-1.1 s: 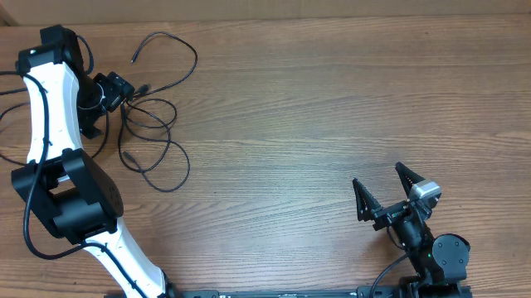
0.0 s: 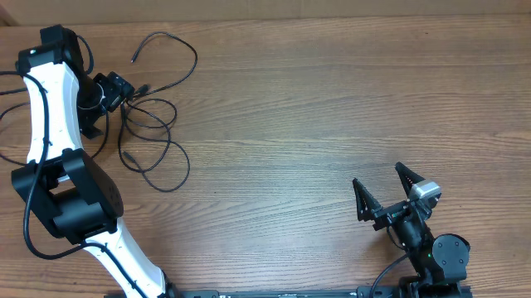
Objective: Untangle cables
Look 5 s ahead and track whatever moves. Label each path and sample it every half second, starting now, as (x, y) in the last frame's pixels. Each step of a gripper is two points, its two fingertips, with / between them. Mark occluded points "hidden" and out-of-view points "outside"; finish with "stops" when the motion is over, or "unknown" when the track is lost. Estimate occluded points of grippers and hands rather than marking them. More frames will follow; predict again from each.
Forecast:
robot's left gripper: (104, 132)/(130, 102) (104, 132)/(130, 102) (92, 122)/(119, 88) (85, 117)/(113, 81) (76, 110)/(108, 73) (95, 113)/(134, 82) (128, 127)/(165, 102) (148, 148)/(182, 126) (153, 168)/(185, 146) (183, 146)/(218, 143) (186, 154)/(222, 158)

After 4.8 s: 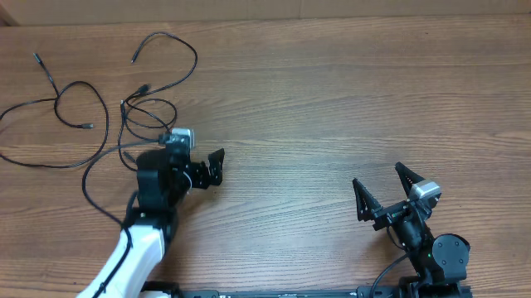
robot's left gripper: (186, 148)/(221, 151) (185, 157)/(221, 162) (182, 169)/(219, 175) (178, 189)/(215, 192) (162, 180)/(203, 182) (144, 176)/(188, 174) stops

